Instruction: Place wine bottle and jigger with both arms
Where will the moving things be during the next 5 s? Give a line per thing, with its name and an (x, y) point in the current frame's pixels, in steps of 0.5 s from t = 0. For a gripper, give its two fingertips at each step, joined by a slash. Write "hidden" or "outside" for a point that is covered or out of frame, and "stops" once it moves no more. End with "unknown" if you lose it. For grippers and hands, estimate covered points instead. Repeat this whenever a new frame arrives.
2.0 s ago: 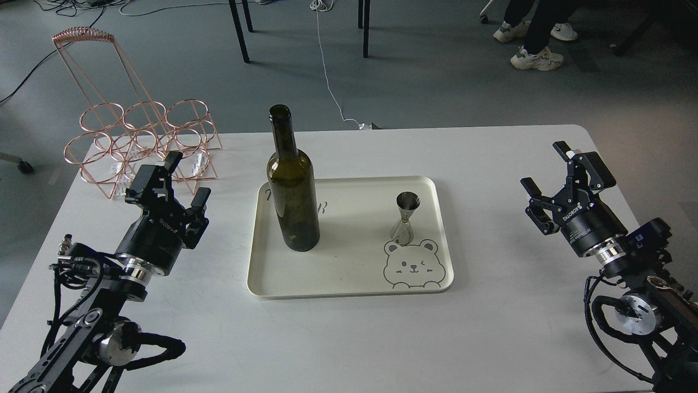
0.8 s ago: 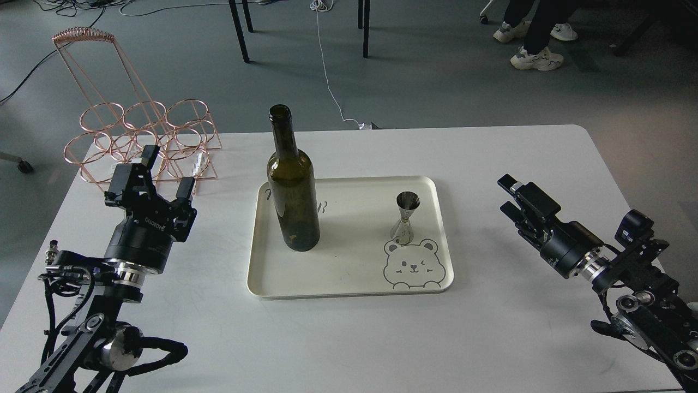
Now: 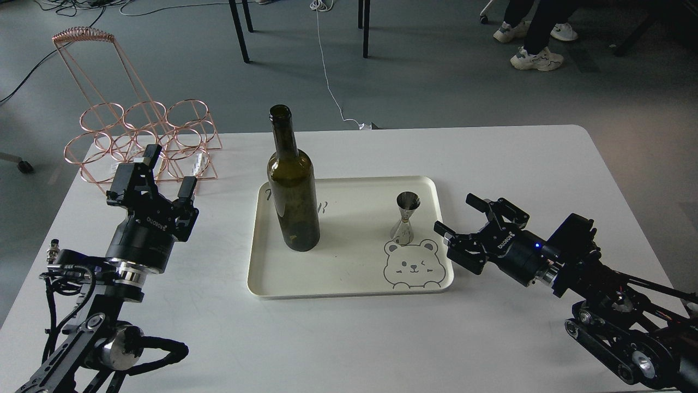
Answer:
steel jigger: (406, 218) (406, 218) (406, 218) (406, 218) (406, 218) (428, 207) (485, 185) (530, 199) stops
robot's left gripper: (154, 146)/(189, 175) (152, 144)/(188, 174) (152, 143)/(187, 172) (152, 142)/(187, 171) (149, 141)/(184, 171) (148, 140)/(184, 170) (148, 135)/(184, 165) stops
robot's right gripper: (436, 224)/(466, 199) (406, 230)/(433, 205) (397, 222)/(420, 201) (395, 218)/(412, 203) (393, 215)/(404, 205) (395, 204)/(401, 199) (468, 162)/(476, 158) (523, 188)/(532, 186) (520, 191)/(544, 187) (513, 195)/(547, 188) (545, 223)/(580, 212)

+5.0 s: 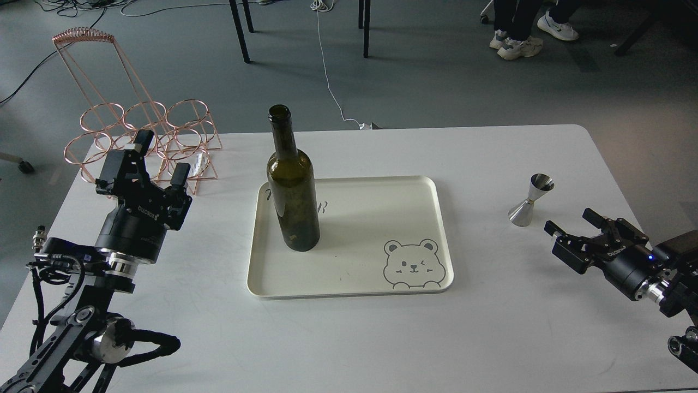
dark green wine bottle: (292, 186) (292, 186) (292, 186) (292, 186) (292, 186) (292, 186) (292, 186) (292, 186) (294, 189) (282, 160) (242, 71)
robot's left gripper: (146, 132)/(183, 162) (146, 131)/(182, 161) (126, 115)/(166, 145) (188, 122)/(189, 136) (268, 157)/(238, 126) (286, 160)/(256, 126) (305, 152)/(276, 118) (319, 151)/(293, 120) (319, 134)/(310, 124) (321, 115)/(315, 108) outside
robot's right gripper: (545, 223)/(580, 212) (538, 167)/(559, 173) (513, 53)/(497, 91) (481, 126)/(458, 163) (480, 127)/(456, 164) (483, 124)/(458, 160) (484, 126)/(460, 162) stops

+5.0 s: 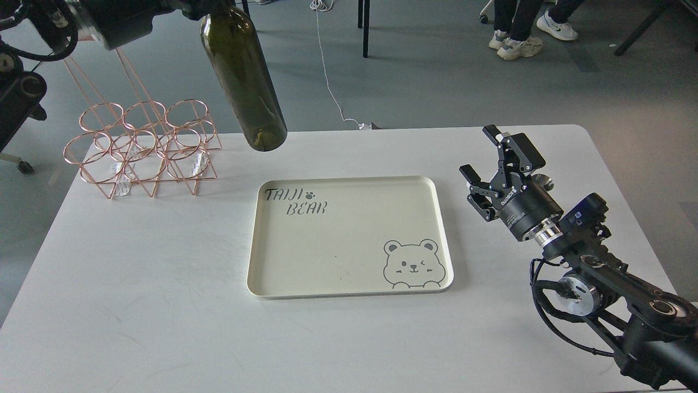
dark green wine bottle: (239, 63) (164, 68) (149, 68) (149, 75) (149, 81) (151, 87) (160, 98) (165, 105) (167, 108) (170, 116) (176, 124)
robot's left gripper: outside outside outside outside outside outside (154, 11)/(142, 8) (159, 21)/(147, 19) (162, 31)/(151, 28) (170, 47)/(158, 44) (177, 57)/(165, 54)

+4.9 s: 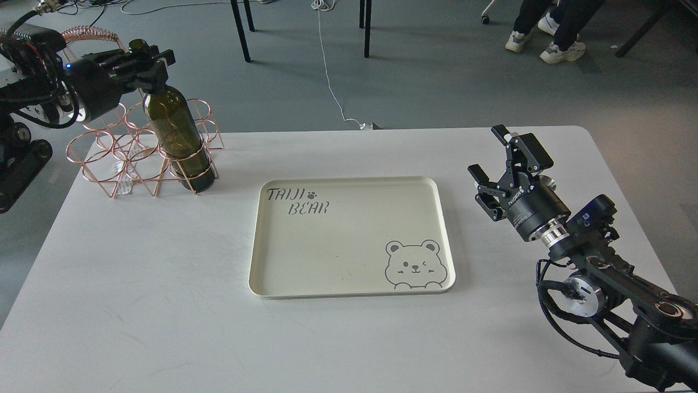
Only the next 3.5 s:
robot's left gripper: (176, 56)/(163, 53) (189, 62)/(152, 54) (174, 51)/(166, 49) (178, 53)/(143, 46) (164, 47)/(162, 47) (173, 54)/(132, 44) (169, 38)/(127, 28) outside
robot's right gripper: (497, 127)/(473, 163) (500, 124)/(475, 160) (499, 124)/(475, 161) (499, 125)/(475, 161) (499, 125)/(475, 161) (499, 125)/(475, 161) (500, 124)/(476, 160) (509, 116)/(482, 152)

